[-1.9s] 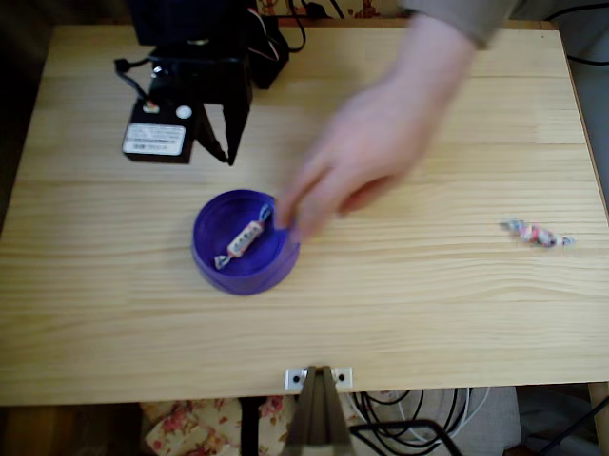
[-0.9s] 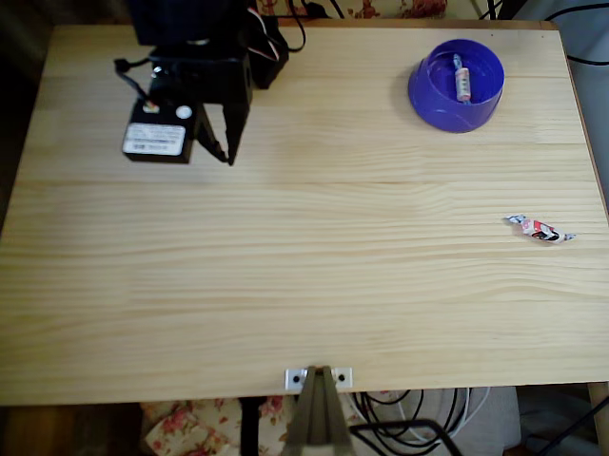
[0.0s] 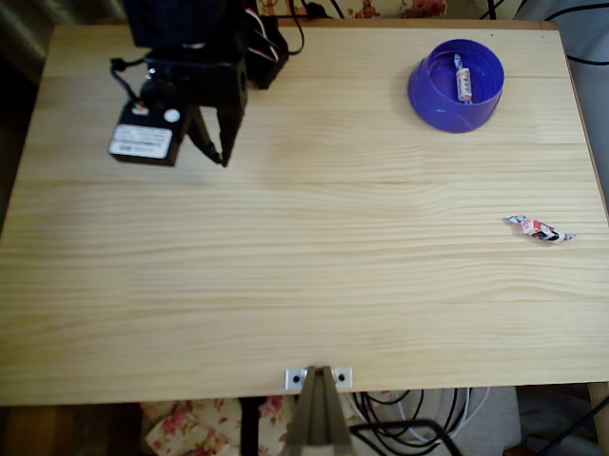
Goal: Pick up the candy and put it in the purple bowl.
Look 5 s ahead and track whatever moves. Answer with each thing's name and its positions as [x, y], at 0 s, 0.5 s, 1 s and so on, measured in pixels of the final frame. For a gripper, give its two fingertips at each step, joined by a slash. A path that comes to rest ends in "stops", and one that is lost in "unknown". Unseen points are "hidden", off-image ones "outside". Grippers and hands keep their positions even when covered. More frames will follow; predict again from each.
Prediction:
red, black and white wrapped candy: [540, 230] [540, 230] [540, 230] [540, 230] [540, 230] [540, 230] [543, 228] [545, 227] [552, 224] [526, 226] [467, 160]
gripper: [226, 164]/[226, 164] [238, 171]/[238, 171] [358, 150]/[358, 150] [468, 162]/[467, 163] [518, 205]/[508, 218] [530, 214]/[514, 232] [548, 222]/[530, 240] [550, 216]/[532, 234] [553, 217]/[546, 223] [521, 217]/[515, 223] [472, 191]/[462, 199]

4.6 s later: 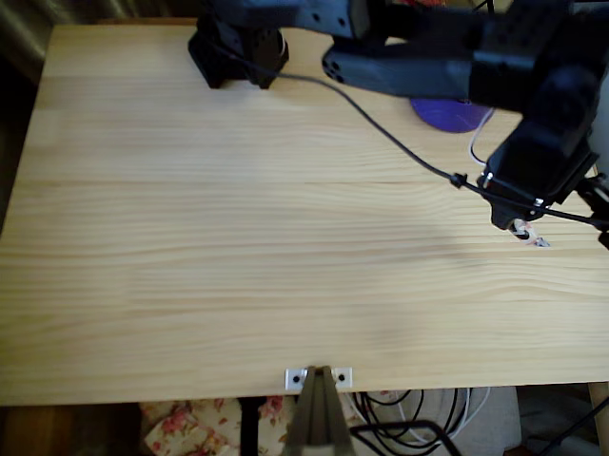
red, black and white wrapped candy: [520, 227] [454, 144] [428, 58] hidden hidden hidden [531, 24] [502, 47] [471, 71] stops
gripper: [513, 216]/[506, 222] [455, 167]/[444, 175] [402, 26]/[392, 35] [458, 11]/[450, 22] outside outside [543, 8]/[539, 20] [498, 49]/[493, 59] [482, 59]/[471, 77] [444, 92]/[444, 92] [267, 178]/[267, 178]

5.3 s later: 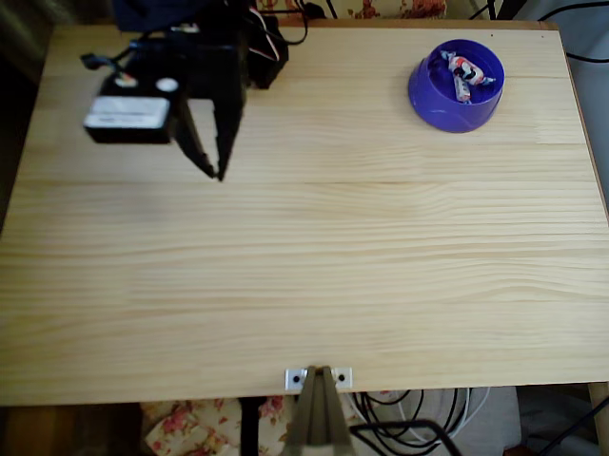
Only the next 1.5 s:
gripper: [222, 179]/[222, 179] [215, 168]/[215, 168] stops

